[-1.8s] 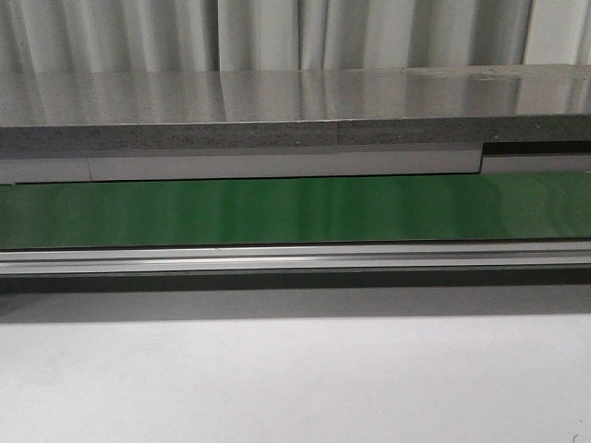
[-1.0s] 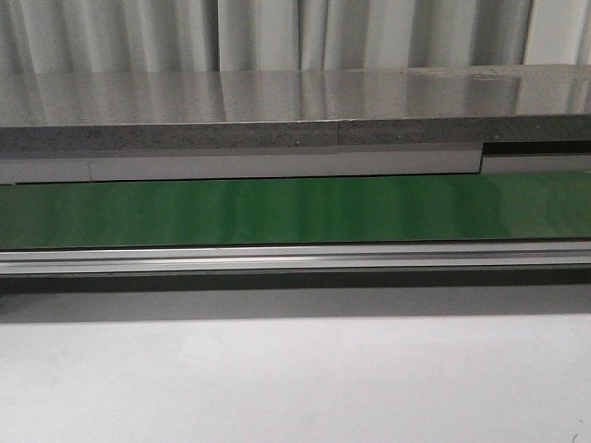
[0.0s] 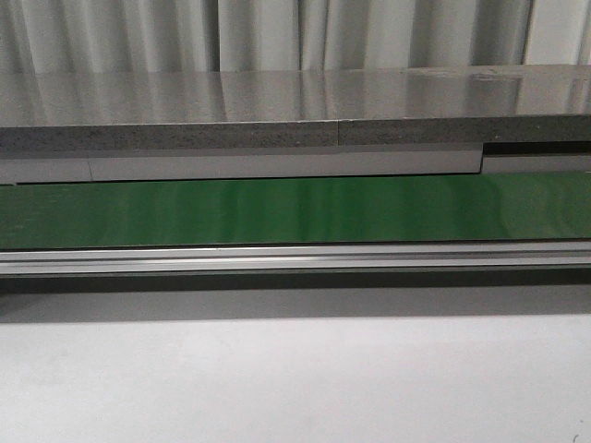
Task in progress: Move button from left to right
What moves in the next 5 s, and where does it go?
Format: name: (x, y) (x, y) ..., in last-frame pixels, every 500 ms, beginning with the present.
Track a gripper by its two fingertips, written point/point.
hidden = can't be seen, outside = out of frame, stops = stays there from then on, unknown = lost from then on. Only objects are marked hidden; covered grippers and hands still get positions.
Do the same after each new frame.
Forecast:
yellow-capped push button: hidden hidden hidden hidden hidden hidden (7, 196) (27, 197) (60, 200) (96, 200) (135, 198)

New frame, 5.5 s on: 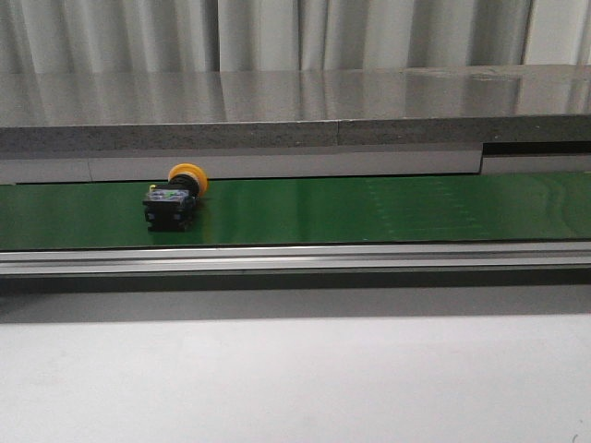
yellow-capped push button: (175, 197) (219, 196) (256, 195) (293, 194) (334, 193) (378, 192) (426, 191) (468, 191) hidden hidden hidden
robot's right gripper: outside outside outside outside outside outside (474, 134)/(541, 142) (450, 185)/(509, 183) (458, 199)/(494, 197) (537, 98)/(576, 90) outside

